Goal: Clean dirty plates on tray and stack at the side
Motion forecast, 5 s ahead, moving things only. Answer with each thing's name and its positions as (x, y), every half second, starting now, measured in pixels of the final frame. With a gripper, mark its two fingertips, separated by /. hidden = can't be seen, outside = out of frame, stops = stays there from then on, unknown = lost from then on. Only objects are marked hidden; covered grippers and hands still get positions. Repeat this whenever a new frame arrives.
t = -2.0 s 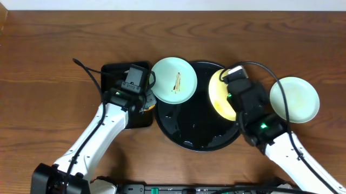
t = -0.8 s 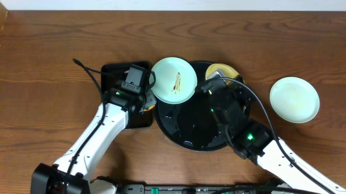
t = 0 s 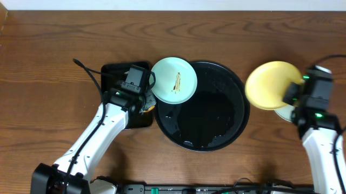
yellow plate: (274, 86) (294, 90) (296, 98) stops
pale green plate: (174, 80) (174, 80) (174, 80) (174, 80) (174, 80) (174, 80) (174, 80) (174, 83) (178, 95) (185, 104) (185, 107)
green and orange sponge: (146, 101) (146, 102) (144, 103) (136, 105) (132, 105) (132, 105) (133, 105) (133, 104) (137, 101) (159, 95) (186, 101)
robot's left gripper: (143, 100)/(144, 99) (143, 100)/(144, 100) (142, 102)/(143, 101) (129, 104)/(130, 104) (129, 104)/(130, 104) (129, 104)/(130, 103) (129, 104)/(130, 103) (129, 103)/(130, 102) (129, 102)/(130, 102) (162, 90)/(163, 90) (189, 102)/(190, 102)
robot's right gripper: (302, 89)/(302, 89) (329, 102)/(329, 102) (305, 88)/(310, 92) (245, 82)/(254, 82) (207, 82)/(232, 72) (207, 75)/(227, 68) (196, 77)/(208, 74) (194, 82)/(197, 82) (198, 90)/(198, 90) (209, 102)/(209, 102) (207, 102)/(207, 102)

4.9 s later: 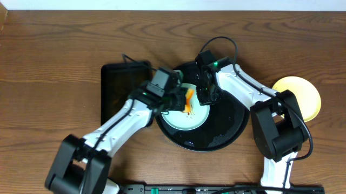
green and orange sponge: (185, 100) (189, 105) (191, 106) (190, 107) (176, 103) (150, 98) (134, 97) (128, 95) (123, 92) (121, 92) (128, 100)
robot's left gripper: (184, 100)/(185, 100) (193, 107)/(194, 107) (193, 107)/(194, 107) (190, 108)/(191, 108) (173, 103)/(174, 103) (150, 96)/(151, 96) (128, 97)/(129, 97) (136, 96)/(137, 95) (125, 100)/(126, 99) (119, 92)/(119, 91) (128, 100)/(129, 100)

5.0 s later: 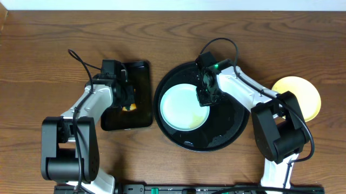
pale green plate: (185, 107) (185, 107) (185, 107) (185, 107) (187, 105) (204, 91) (217, 83) (220, 79) (220, 77) (224, 76) (243, 81)
green and orange sponge: (128, 100) (128, 92) (126, 96) stops
robot's left gripper: (128, 100)/(129, 100) (126, 92)/(127, 91) (121, 99)/(127, 98) (113, 94)/(132, 91) (115, 103)/(133, 100) stops
robot's right gripper: (207, 103)/(207, 103) (207, 103)/(207, 103) (207, 103)/(207, 103) (207, 103)/(207, 103) (208, 102)/(208, 102) (225, 81)/(225, 81) (241, 70)/(241, 70) (232, 68)/(232, 68) (233, 67)/(233, 67) (233, 66)/(233, 66) (266, 73)/(266, 73)

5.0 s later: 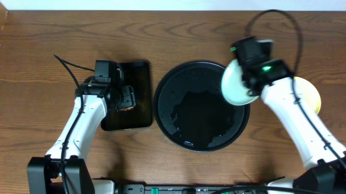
pale green plate: (243, 81) (293, 83) (299, 99) stops
robot's left gripper: (115, 102)/(133, 99) (115, 102)/(133, 99) (115, 102)/(133, 99) (120, 102)/(138, 100) (121, 109)/(141, 109) (107, 114)/(132, 112) (104, 116)/(129, 113) stops
robot's right gripper: (266, 73)/(266, 73) (322, 86)/(322, 86) (327, 94)/(334, 99) (296, 87)/(305, 91) (276, 95)/(291, 100) (263, 107)/(294, 110) (264, 110)/(294, 114) (264, 110)/(294, 114) (262, 107)/(294, 109) (257, 105)/(288, 104) (250, 111)/(280, 109)

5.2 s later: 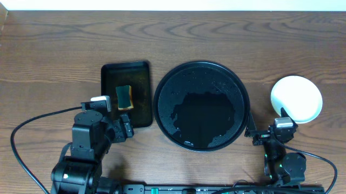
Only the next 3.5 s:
robot's left gripper: (103, 116)/(129, 113) (103, 116)/(129, 113) (98, 118)/(124, 114) (96, 117)/(120, 113) (96, 112)/(120, 110) stops

